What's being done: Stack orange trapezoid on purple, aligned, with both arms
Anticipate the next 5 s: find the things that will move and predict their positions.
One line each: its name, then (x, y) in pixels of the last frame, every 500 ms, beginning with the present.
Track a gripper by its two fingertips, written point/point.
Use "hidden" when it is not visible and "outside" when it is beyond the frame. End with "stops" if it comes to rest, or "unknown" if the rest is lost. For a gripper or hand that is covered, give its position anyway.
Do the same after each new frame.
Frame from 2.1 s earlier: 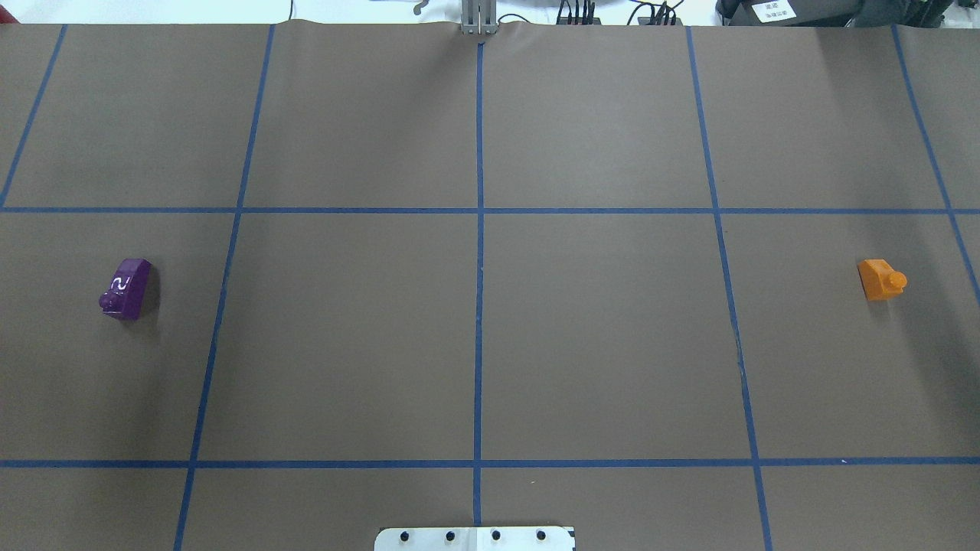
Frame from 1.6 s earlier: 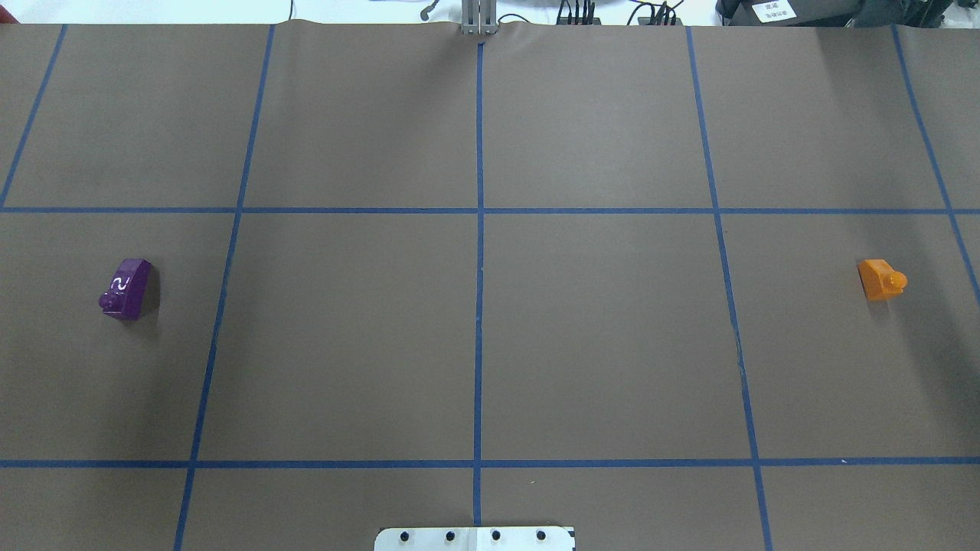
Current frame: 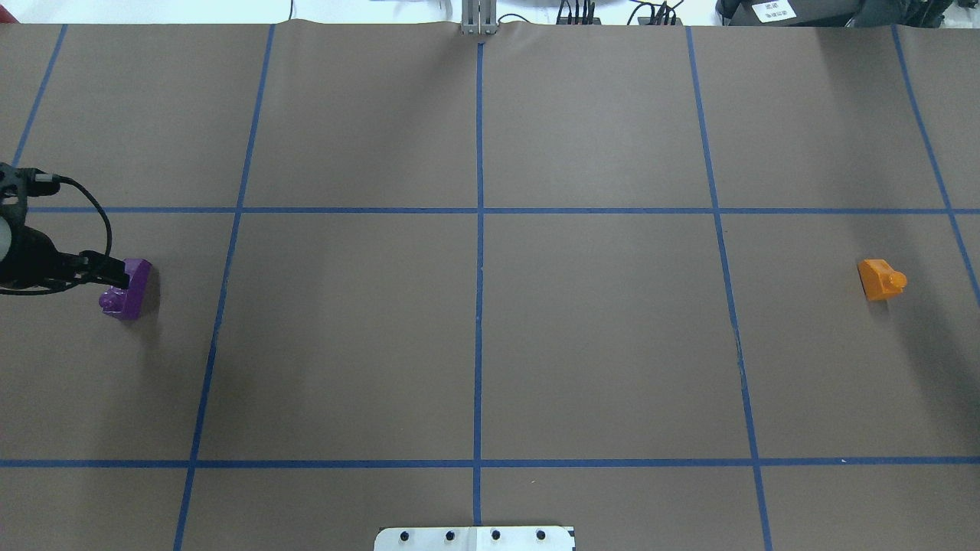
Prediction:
purple trapezoid block: (127, 288) (127, 288) (127, 288) (160, 277) (260, 246) (391, 224) (485, 217) (483, 232) (479, 239) stops
robot's left gripper: (73, 287)/(132, 286) (99, 295)/(154, 296) (113, 299)/(143, 300) (147, 289)/(167, 291) (284, 244)/(304, 250) (432, 218)/(452, 228) (470, 219)/(487, 231) (470, 235)/(485, 248) (465, 241)/(481, 253) (454, 230)/(487, 255) (452, 203)/(496, 236)

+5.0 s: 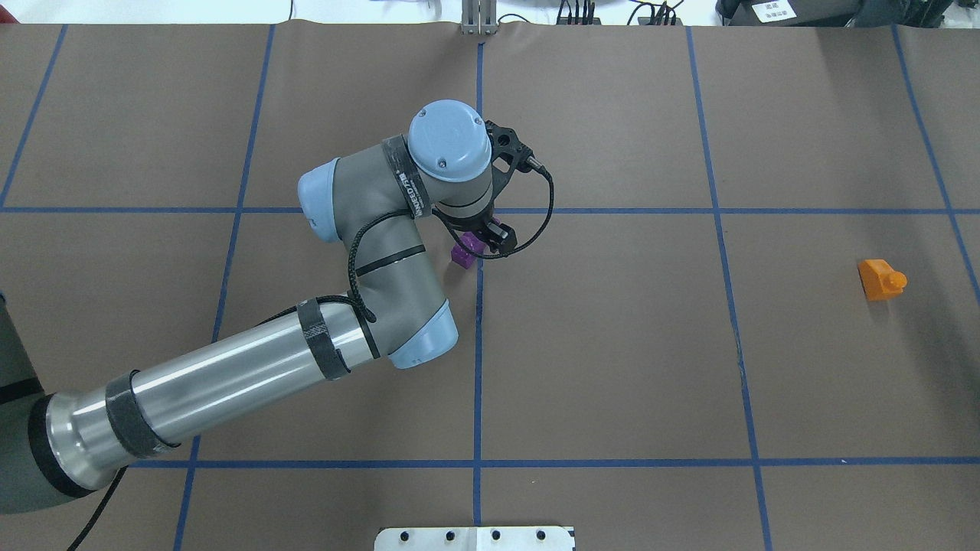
orange trapezoid block: (880, 279) (880, 279) (880, 279) (880, 279) (877, 268) (866, 234) (772, 218) (625, 215) (487, 212) (481, 224) (475, 230)
robot's left gripper: (452, 205)/(496, 238) (445, 188)/(490, 220) (444, 184)/(490, 216) (443, 183)/(488, 216) (442, 183)/(488, 216) (419, 177)/(465, 208) (304, 154)/(349, 184) (129, 158)/(175, 190) outside outside outside
robot's right gripper: outside (897, 253)/(951, 256) (857, 274)/(909, 277) (854, 285)/(902, 286) (863, 291)/(888, 292) (851, 251)/(870, 253) (741, 165)/(763, 169) (564, 179)/(587, 187) (474, 213)/(493, 225) (468, 225)/(484, 239) (464, 231)/(480, 244)

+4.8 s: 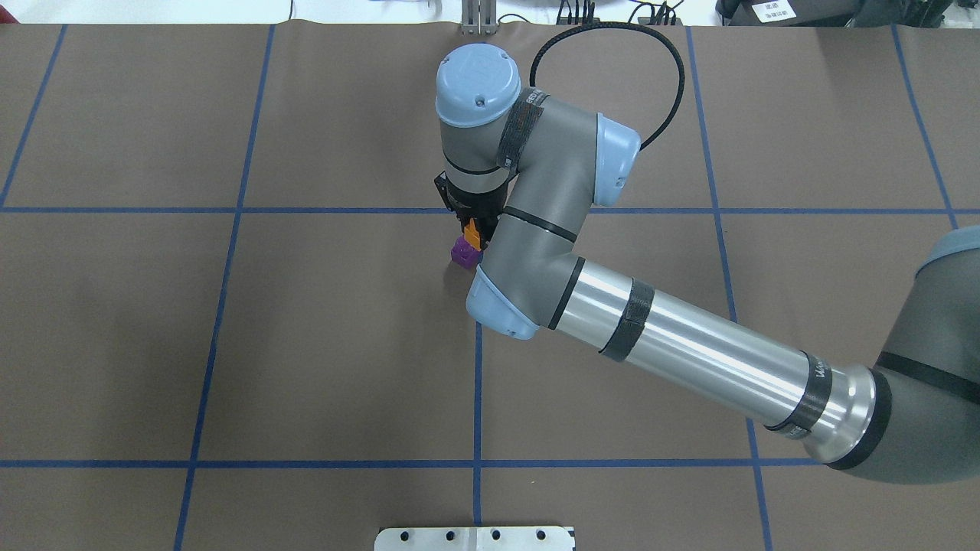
robot's right gripper: (467, 230)/(482, 243) (461, 233)/(476, 247) (459, 235)/(474, 248) (456, 234)/(472, 247) (455, 236)/(470, 249) (454, 243)/(470, 256) (452, 243)/(468, 256) (432, 219)/(471, 250) (476, 138)/(532, 170) (677, 95)/(744, 107) (937, 139)/outside

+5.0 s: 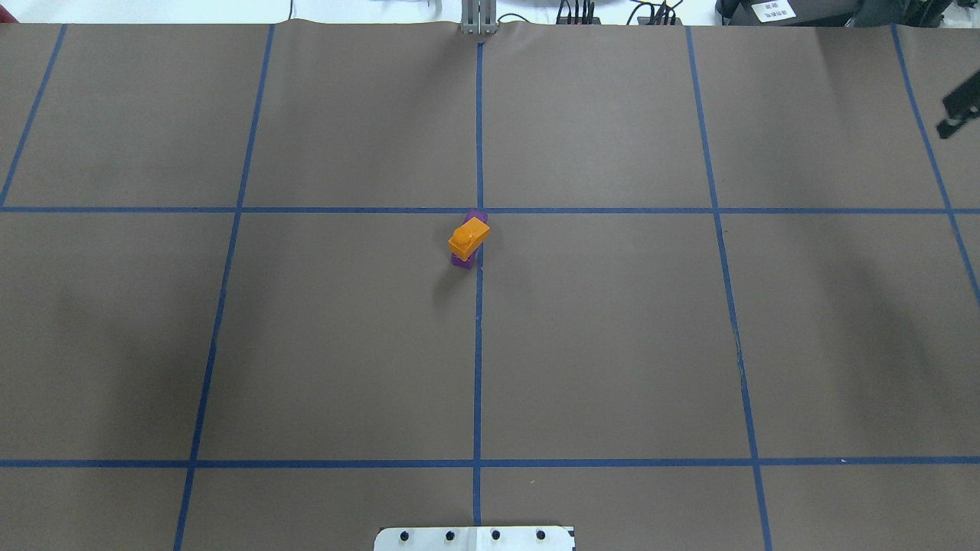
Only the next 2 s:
robot's right gripper: (919, 131)/outside outside outside stops

